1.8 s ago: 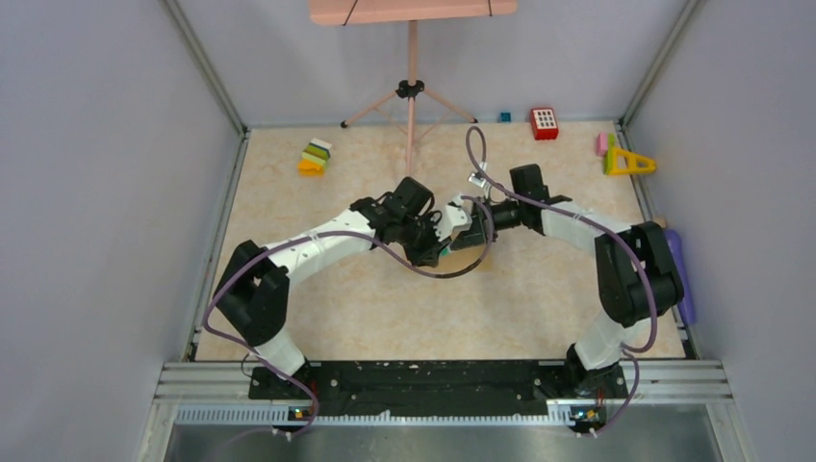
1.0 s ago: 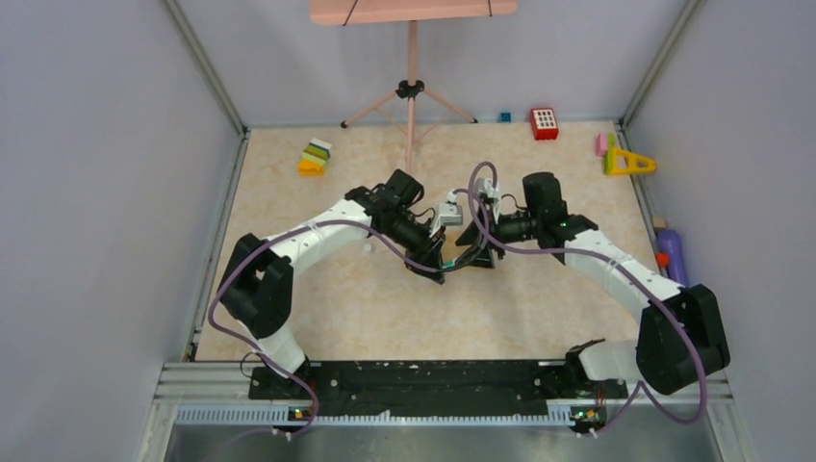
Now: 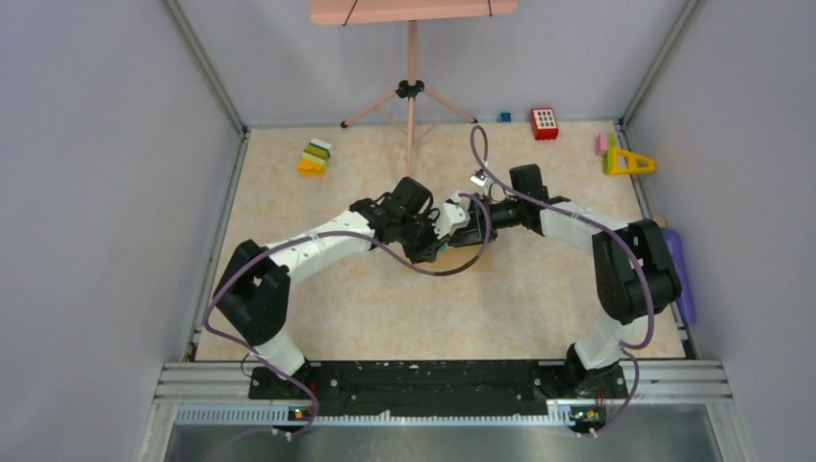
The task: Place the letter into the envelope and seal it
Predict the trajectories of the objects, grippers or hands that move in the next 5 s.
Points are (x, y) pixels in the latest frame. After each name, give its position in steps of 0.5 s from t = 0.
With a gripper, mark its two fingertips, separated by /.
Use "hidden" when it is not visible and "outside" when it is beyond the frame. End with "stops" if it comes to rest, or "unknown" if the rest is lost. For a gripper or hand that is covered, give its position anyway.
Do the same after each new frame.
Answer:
green and white glue stick: (441, 249) (441, 248) (441, 248) (441, 249) (447, 256) (446, 264) (443, 254) (443, 250) (444, 251) (446, 256) (450, 271)
robot's left gripper: (432, 254)/(434, 259) (432, 254)/(435, 260) (432, 252)/(435, 258) (433, 255)/(435, 261) (441, 266)/(442, 271) (443, 274)/(443, 279) (435, 262)/(437, 267) (433, 257)/(436, 262) (434, 254)/(436, 260) (437, 262)/(439, 268) (444, 279)/(444, 284)
robot's right gripper: (448, 243)/(453, 244) (448, 240)/(450, 241) (447, 242)/(449, 242) (448, 245)/(449, 245) (454, 253)/(454, 250) (453, 261)/(454, 244) (448, 247)/(454, 242) (445, 244)/(450, 245) (448, 243)/(450, 244) (450, 250)/(451, 250) (452, 260)/(452, 252)

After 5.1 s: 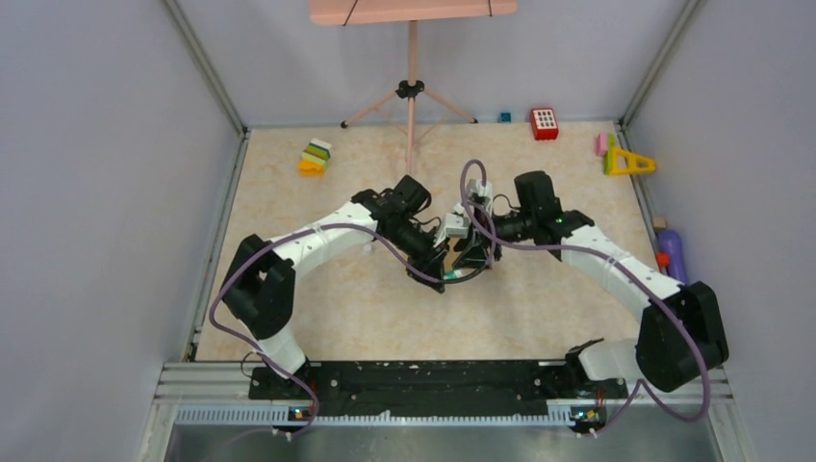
green and white glue stick: (451, 274) (445, 263) (444, 262) (447, 259) (446, 260) (443, 262) (441, 264) (445, 258) stops
robot's left gripper: (444, 285)/(444, 289) (437, 274)/(438, 279) (437, 273)/(438, 278) (442, 270)/(442, 275) (441, 270)/(442, 275) (439, 260)/(442, 282) (399, 222)/(412, 250) (369, 233)/(385, 257) (363, 241)/(374, 255) stops

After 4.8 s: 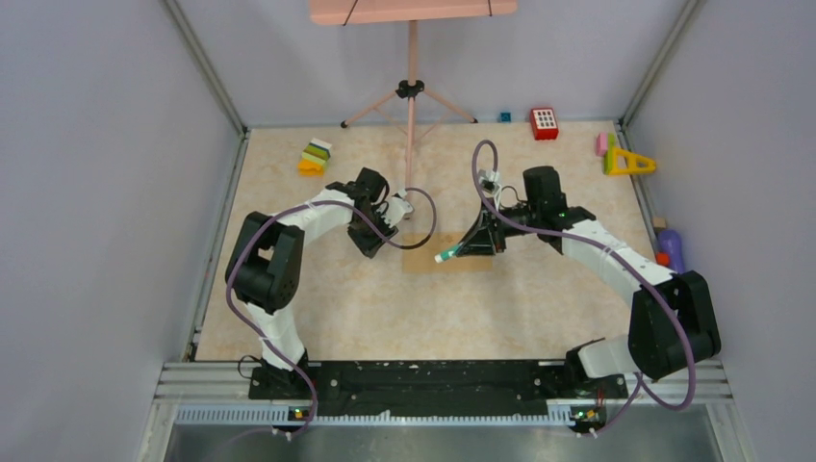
green and white glue stick: (449, 254) (449, 254) (449, 254) (449, 254) (449, 254) (455, 238) (465, 198) (468, 190) (471, 184) (465, 189) (465, 189)
small white cap: hidden hidden hidden hidden hidden hidden (426, 181) (435, 182) (443, 182) (444, 184) (447, 188)
robot's left gripper: (365, 246)/(372, 256) (365, 246)/(372, 256) (364, 243)/(372, 253) (367, 246)/(370, 250) (368, 246)/(371, 250) (389, 213)/(392, 216) (424, 170)/(425, 172) (429, 173)/(429, 174) (438, 179)/(438, 181) (439, 180)/(439, 182) (443, 185)/(443, 187)
robot's right gripper: (456, 251)/(457, 247) (456, 251)/(457, 247) (457, 251)/(457, 247) (457, 251)/(457, 247) (457, 251)/(457, 248) (462, 237)/(462, 234) (477, 194)/(478, 190) (486, 184)/(486, 181) (479, 186)/(479, 183) (473, 190)/(473, 187) (473, 191)/(473, 188)

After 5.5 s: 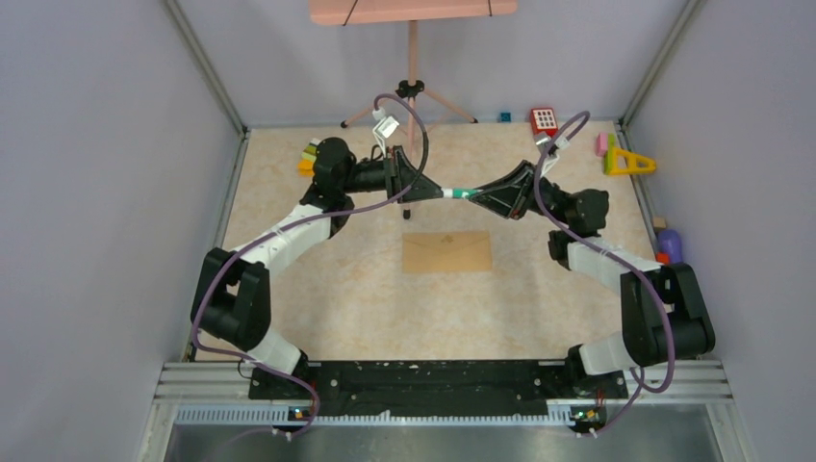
green and white glue stick: (463, 194) (459, 200) (455, 204) (453, 207) (455, 212) (455, 220) (454, 227) (451, 229) (443, 229) (406, 227) (375, 235)
small white cap: (446, 193) hidden hidden hidden hidden hidden (440, 238) (437, 240) (430, 239) (398, 240) (372, 248)
robot's left gripper: (443, 191)/(444, 193) (445, 196)/(446, 199) (452, 205)/(453, 209) (451, 207)/(452, 217) (453, 208)/(457, 224) (447, 215)/(453, 232) (449, 223)/(453, 237) (452, 232)/(454, 237) (450, 231)/(452, 235) (401, 221)/(406, 223) (369, 241)/(375, 241)
robot's right gripper: (469, 195)/(469, 192) (465, 198)/(465, 196) (458, 204)/(458, 202) (456, 207)/(456, 204) (456, 213)/(456, 211) (458, 219)/(458, 217) (458, 227)/(458, 225) (458, 229)/(458, 227) (458, 230)/(461, 216) (484, 193)/(500, 182) (485, 191)/(501, 178)

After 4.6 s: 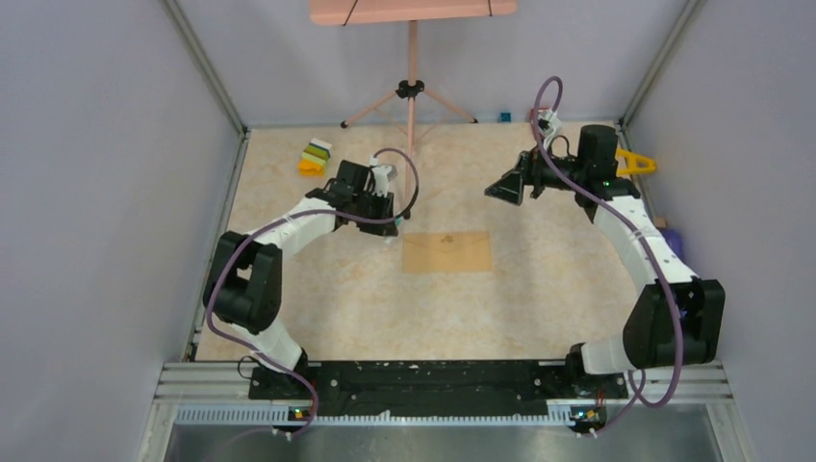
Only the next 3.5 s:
green and white glue stick: (394, 227) (369, 237) (373, 238) (376, 241) (380, 244) stops
small white cap: (388, 240) (367, 250) (371, 252) (373, 254) (378, 257) stops
robot's left gripper: (390, 231)/(396, 232) (367, 244)/(373, 243) (370, 244)/(376, 243) (373, 247)/(380, 246) (374, 248)/(383, 247) (369, 244)/(397, 239) (335, 210)/(366, 203) (279, 173)/(318, 173)
robot's right gripper: (484, 191)/(500, 178) (485, 190)/(501, 177) (485, 189)/(501, 175) (485, 189)/(501, 175) (485, 189)/(501, 175) (485, 189)/(501, 175) (490, 188)/(511, 172) (535, 179)/(576, 158)

